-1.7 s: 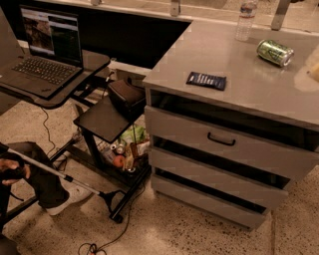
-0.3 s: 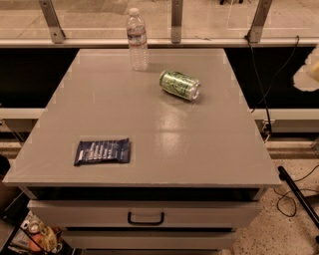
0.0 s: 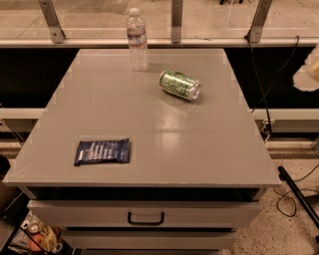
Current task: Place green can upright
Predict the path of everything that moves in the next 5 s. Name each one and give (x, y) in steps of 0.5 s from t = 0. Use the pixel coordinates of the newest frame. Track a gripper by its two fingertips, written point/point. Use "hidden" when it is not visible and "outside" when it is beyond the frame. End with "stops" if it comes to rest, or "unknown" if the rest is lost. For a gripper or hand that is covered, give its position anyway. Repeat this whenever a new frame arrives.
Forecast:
robot gripper: (300, 85)/(309, 75) (304, 81)/(313, 70) (283, 67)/(293, 53) (250, 52)/(262, 35) (221, 46)/(233, 28) (203, 59)/(213, 33) (188, 69)/(200, 38) (177, 76)/(192, 42) (178, 77)/(194, 43) (169, 83)/(188, 47) (163, 82)/(187, 45)

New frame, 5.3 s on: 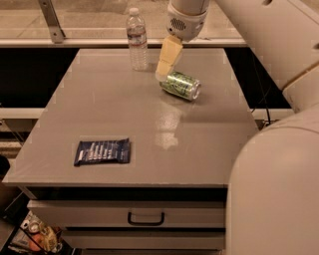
green can: (180, 85) (180, 85) (180, 85) (180, 85) (180, 85) (180, 85) (180, 85) (179, 85) (178, 85) (177, 83) (183, 77)
robot gripper: (160, 78)/(187, 42) (160, 76)/(194, 40) (163, 77)/(201, 43) (163, 82)/(200, 48) (161, 88)/(196, 54) (162, 91)/(196, 60) (165, 95)/(194, 71) (170, 91)/(186, 77) (169, 90)/(185, 76) (168, 90)/(184, 75) (173, 83)/(188, 69)

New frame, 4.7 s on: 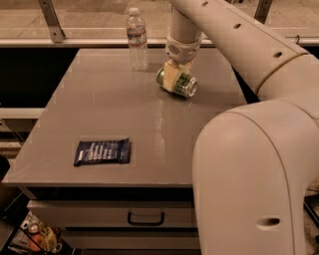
green can: (177, 82) (186, 74) (195, 62) (198, 51) (198, 49) (196, 52) (190, 50) (184, 48) (183, 49) (184, 53) (185, 58)
robot gripper: (168, 89)/(184, 75) (176, 80)/(190, 67) (185, 68)/(196, 56) (189, 59)/(196, 46) (189, 57)/(195, 44) (187, 60)/(193, 45) (182, 59)/(188, 44) (176, 56)/(182, 42) (175, 56)/(181, 43) (177, 59)/(182, 47) (179, 63)/(183, 51)

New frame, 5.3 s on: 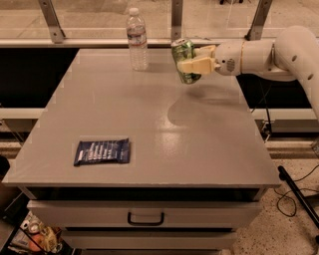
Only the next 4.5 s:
green can: (186, 61) (188, 62) (188, 63) (187, 64) (186, 68) stops
robot gripper: (180, 66)/(184, 54) (182, 68)/(186, 56) (182, 69)/(186, 56) (181, 70)/(185, 58) (181, 73)/(185, 61) (181, 75)/(186, 63) stops

